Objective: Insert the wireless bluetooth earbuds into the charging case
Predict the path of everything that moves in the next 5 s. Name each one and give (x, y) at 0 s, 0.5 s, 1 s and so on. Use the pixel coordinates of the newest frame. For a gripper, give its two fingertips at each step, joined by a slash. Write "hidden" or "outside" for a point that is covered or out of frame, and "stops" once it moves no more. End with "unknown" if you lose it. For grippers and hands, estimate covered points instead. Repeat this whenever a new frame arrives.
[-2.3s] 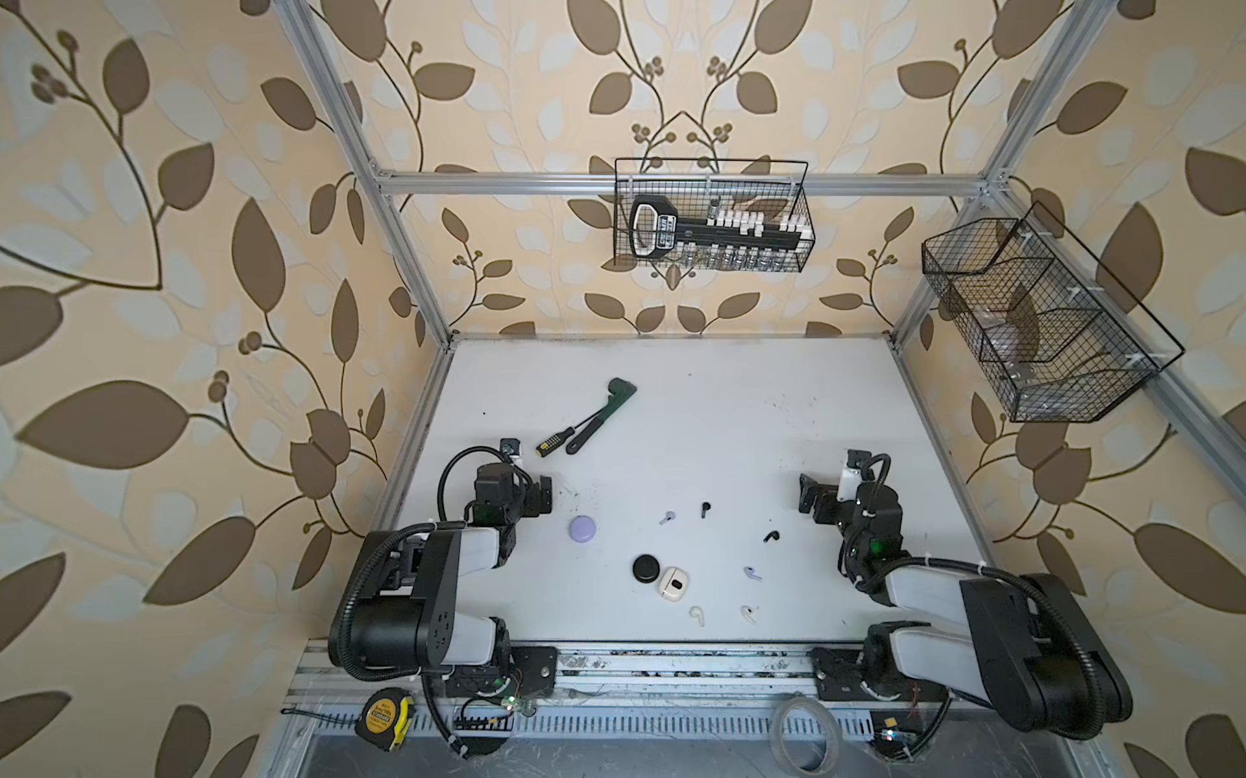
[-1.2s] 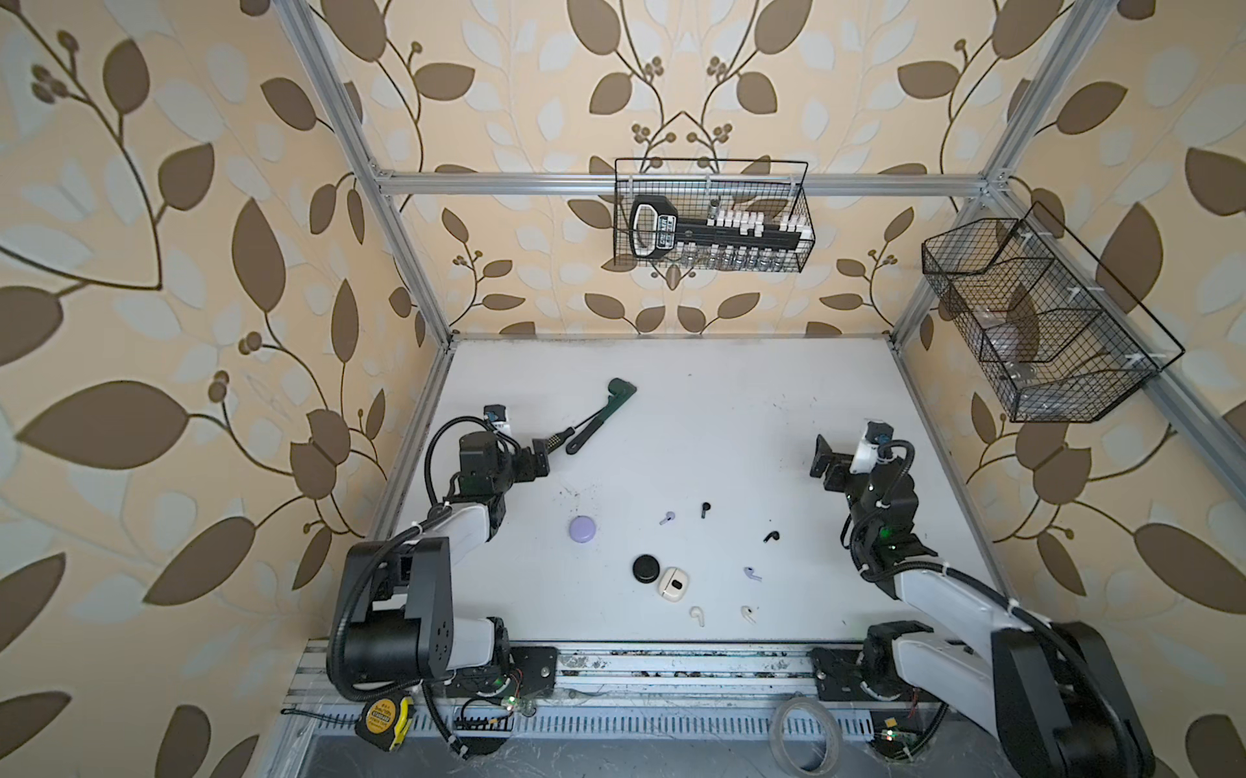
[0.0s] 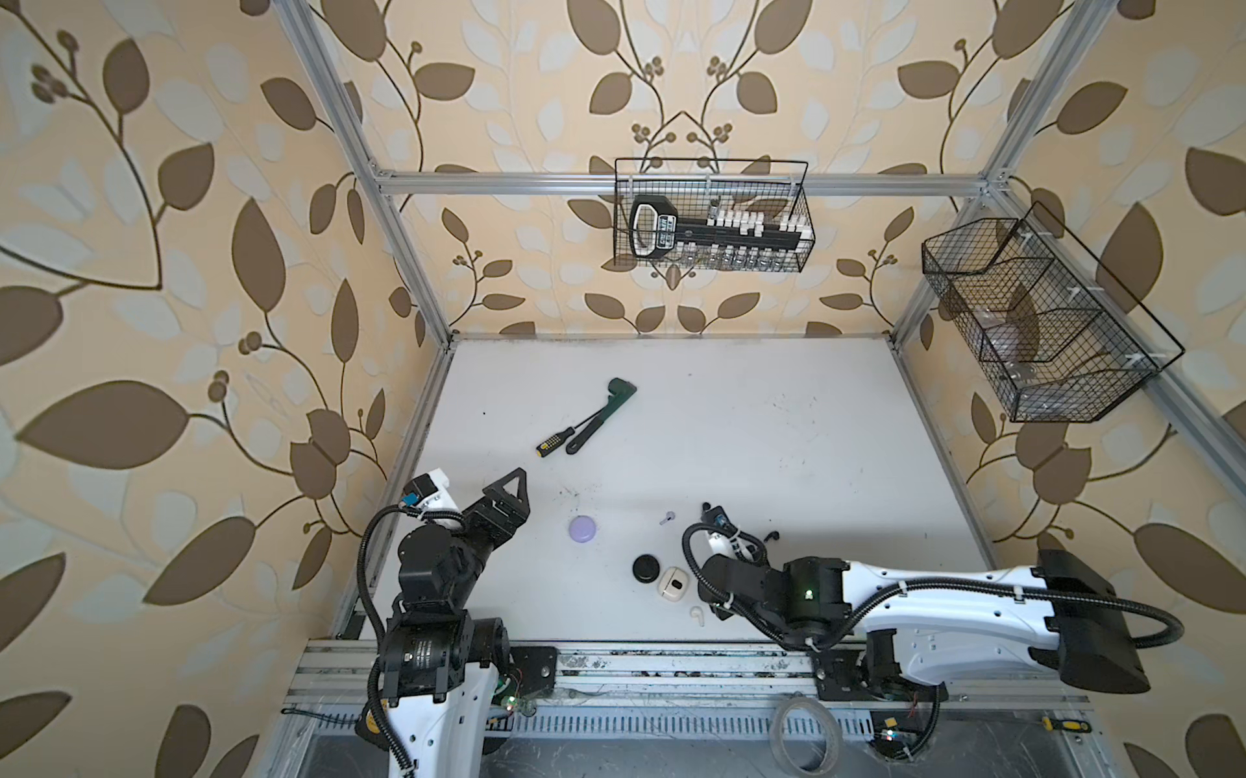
cream earbud charging case: (674, 582) hidden hidden hidden hidden (668, 515) (688, 478) (676, 486) (664, 487) (659, 488) (655, 498)
robot's left gripper: (490, 496)/(521, 473) (509, 503)/(540, 478) (504, 500)/(536, 477) (504, 499)/(536, 477) (512, 499)/(543, 476) (524, 460)/(548, 437) (561, 449)/(580, 448) (627, 470)/(642, 485) (646, 486)/(661, 502) (651, 488)/(662, 500) (657, 494)/(662, 501)
robot's right gripper: (700, 575)/(727, 560) (694, 598)/(719, 581) (666, 594)/(695, 574) (665, 578)/(690, 561) (662, 583)/(679, 569) (654, 543)/(671, 524) (685, 479)/(703, 459) (664, 504)/(679, 481) (655, 506)/(669, 482) stops

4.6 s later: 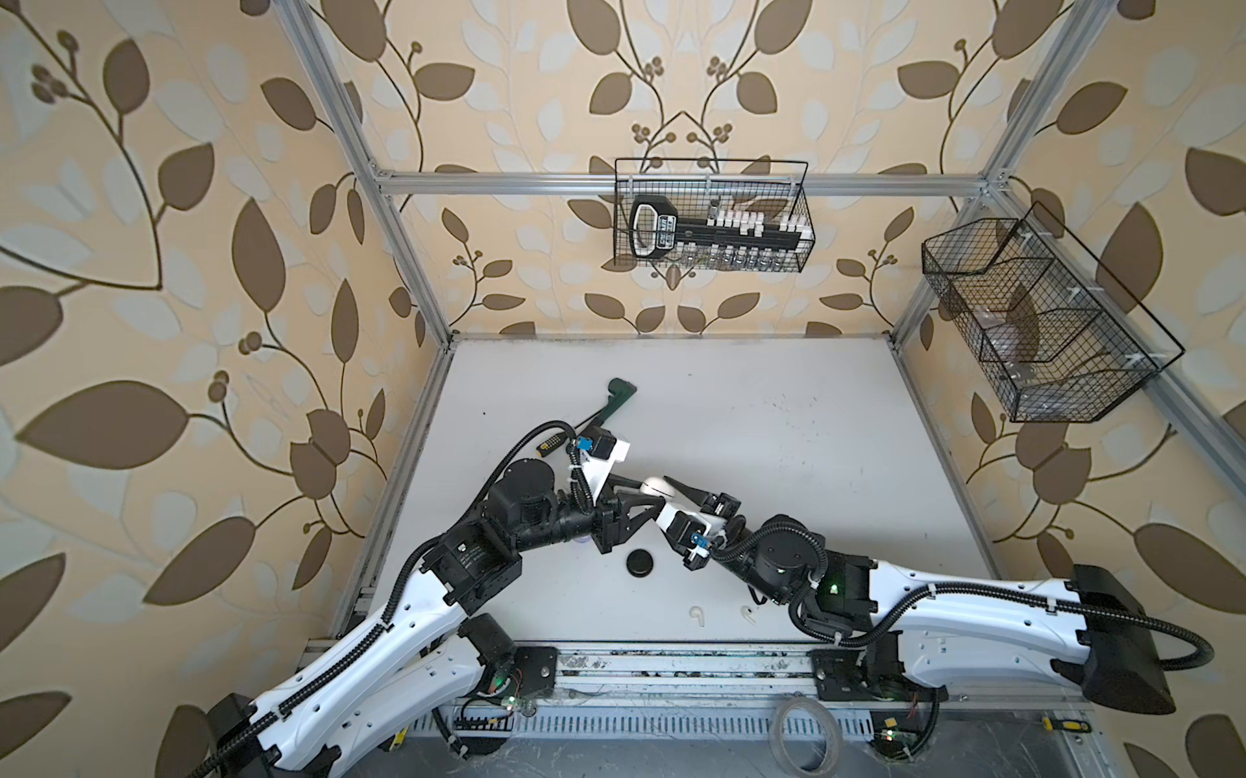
cream earbud charging case: (658, 488) (654, 500) (655, 523) (656, 538) (653, 536) (645, 539) (637, 543) (640, 546) (637, 539) (632, 532) (631, 531)
robot's left gripper: (652, 489)/(662, 500) (656, 494)/(662, 501) (653, 531)/(656, 541) (657, 539)/(659, 550) (656, 542)/(657, 554) (649, 545)/(650, 558) (638, 544)/(640, 556) (640, 550)/(643, 561) (640, 541)/(643, 552) (633, 536)/(637, 546) (632, 535)/(636, 545)
robot's right gripper: (648, 508)/(662, 483) (655, 521)/(675, 485) (683, 555)/(702, 513) (659, 552)/(675, 516) (666, 530)/(681, 502) (679, 508)/(698, 485) (729, 515)/(752, 505) (708, 588)/(733, 578) (694, 612)/(716, 602) (684, 619)/(707, 608) (689, 619)/(706, 611)

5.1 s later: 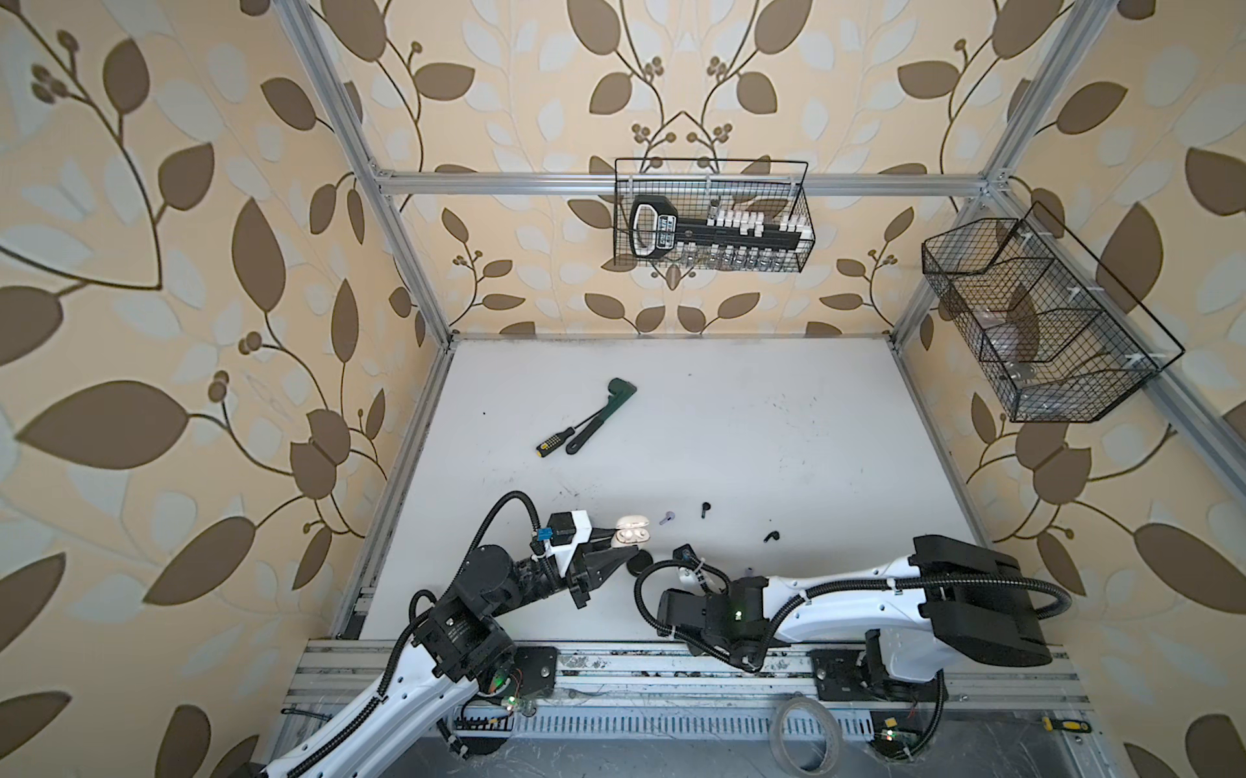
cream earbud charging case: (631, 531) (631, 528) (631, 525) (637, 516) (648, 512) (666, 523) stops
robot's left gripper: (632, 535)/(636, 545) (632, 535)/(636, 545) (631, 534)/(635, 544) (636, 523)/(642, 530) (648, 519)/(654, 526) (669, 531)/(674, 539) stops
robot's right gripper: (690, 619)/(706, 611) (690, 616)/(701, 611) (692, 614)/(699, 611) (704, 584)/(711, 582) (707, 535)/(713, 534) (685, 518)/(691, 517) (672, 519)/(678, 518) (670, 520)/(675, 520) (678, 509)/(684, 509) (670, 513)/(676, 512) (663, 513)/(670, 512)

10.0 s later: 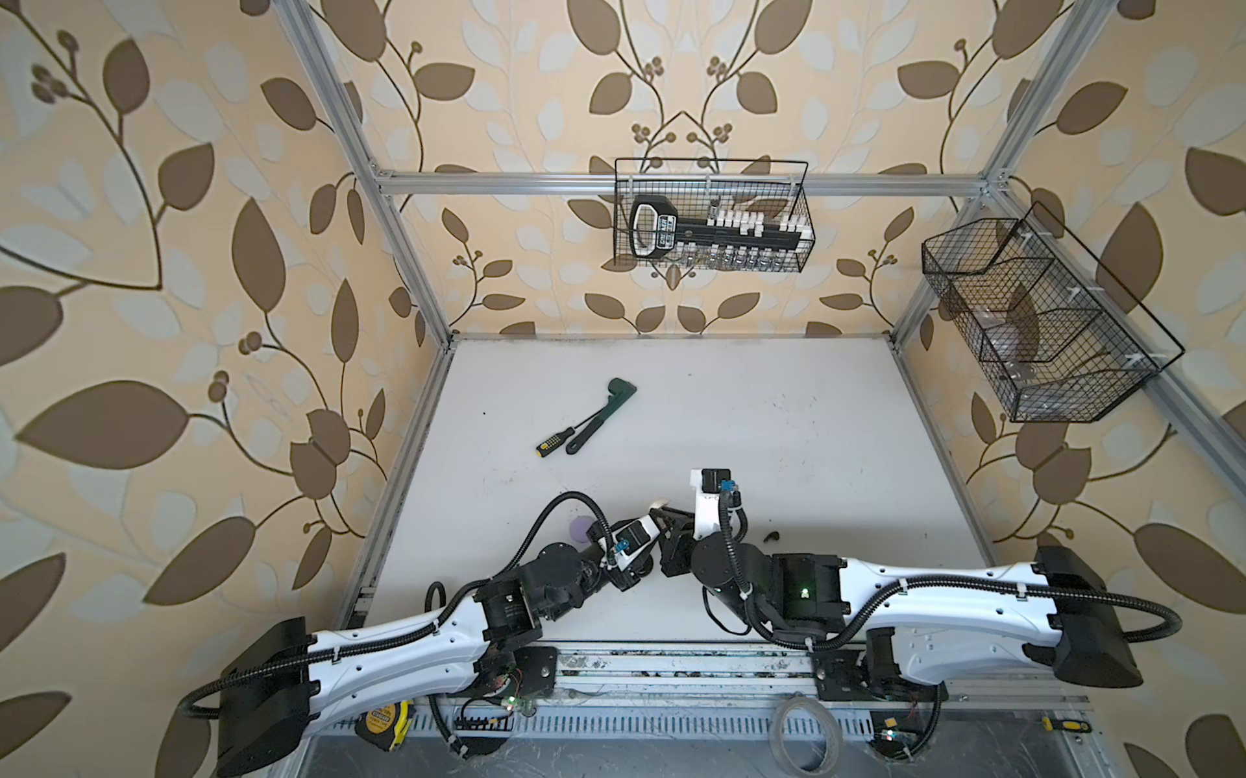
cream earbud charging case: (658, 512) (664, 515) (668, 527) (670, 543) (672, 547) (670, 548) (669, 531) (663, 517) stops
cream earbud: hidden hidden hidden hidden hidden (662, 556) (662, 537) (660, 523) hidden (658, 525) (656, 531)
robot's left gripper: (657, 516)/(663, 525) (662, 517)/(668, 527) (666, 532)/(671, 542) (673, 546)/(676, 557) (676, 555)/(678, 566) (674, 556)/(676, 568) (667, 527)/(671, 538) (663, 520)/(667, 531) (663, 522)/(667, 532) (662, 527)/(666, 537) (662, 532)/(666, 543)
robot's right gripper: (653, 513)/(660, 512) (656, 516)/(663, 514) (661, 530)/(666, 526) (671, 545)/(675, 540) (671, 552)/(675, 546) (668, 564)/(679, 545) (678, 557)/(703, 530) (663, 534)/(683, 523) (661, 523)/(673, 518) (666, 527)/(670, 525) (665, 532)/(669, 529)

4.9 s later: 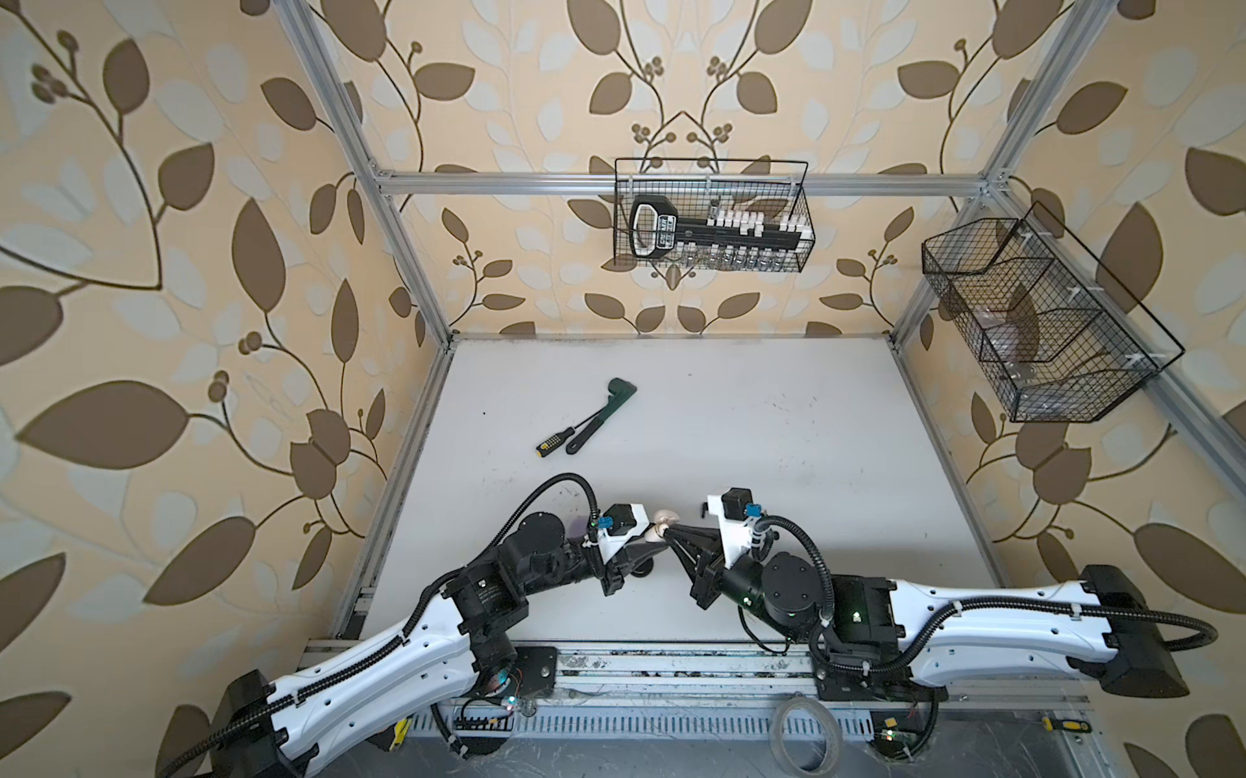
robot's right gripper: (666, 532)/(670, 529) (665, 534)/(669, 531) (666, 534)/(670, 531) (668, 535)/(671, 532) (684, 534)/(688, 531) (743, 531)/(769, 528) (764, 558)/(794, 558) (745, 588)/(770, 582) (743, 618)/(758, 613) stops

